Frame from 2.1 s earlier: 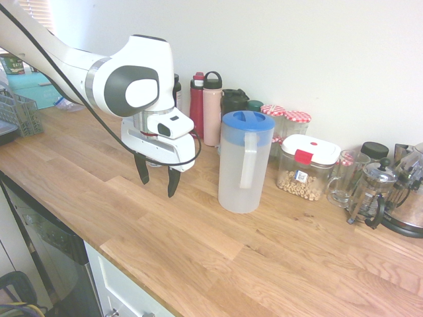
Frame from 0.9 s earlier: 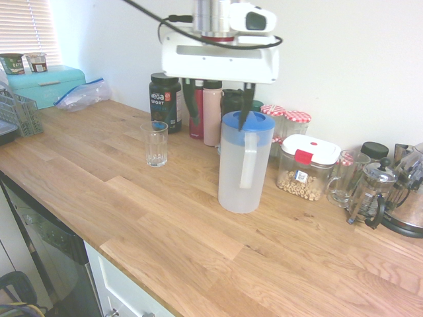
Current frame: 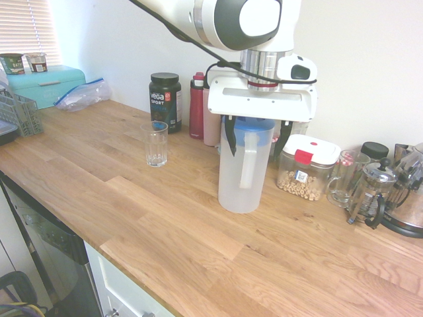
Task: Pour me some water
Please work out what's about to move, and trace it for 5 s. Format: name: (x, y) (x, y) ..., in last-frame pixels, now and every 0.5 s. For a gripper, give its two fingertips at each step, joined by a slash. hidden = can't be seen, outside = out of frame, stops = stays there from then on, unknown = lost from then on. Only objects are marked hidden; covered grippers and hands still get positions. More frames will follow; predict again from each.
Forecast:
translucent pitcher with blue lid: (245, 162) (246, 161) (246, 161) (248, 161) (237, 155) (213, 142) (189, 130) (174, 131) (169, 137) stops
gripper: (272, 155)/(235, 151) (266, 156)/(235, 153) (258, 155)/(242, 153) (252, 155)/(249, 154) (246, 143)/(243, 143) (227, 120)/(223, 120) (195, 108)/(192, 109) (176, 108)/(172, 109) (171, 111)/(168, 112) (169, 115)/(166, 116) (176, 109)/(173, 111)

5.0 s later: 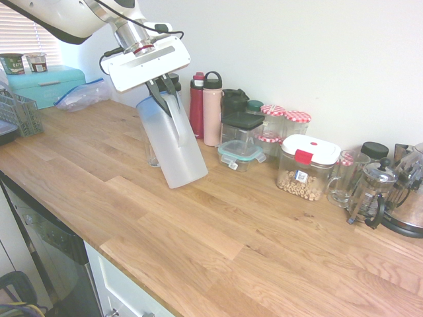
translucent pitcher with blue lid: (171, 139) (176, 140) (178, 139) (177, 137) (190, 130) (215, 130) (246, 142) (262, 150) (254, 163) (252, 163) (255, 165)
gripper: (176, 109)/(173, 111) (179, 109)/(177, 111) (179, 106)/(177, 108) (178, 107)/(176, 108) (196, 96)/(194, 97) (219, 110)/(216, 111) (243, 136)/(240, 135) (248, 151)/(245, 150) (241, 159)/(239, 159) (240, 161)/(237, 160) (241, 164)/(230, 161)

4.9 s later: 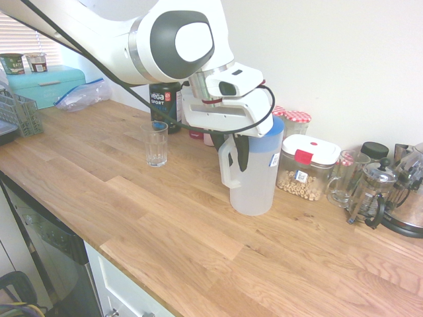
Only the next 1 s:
gripper: (241, 164)/(230, 161) (247, 163)/(227, 157) (251, 163)/(223, 155)

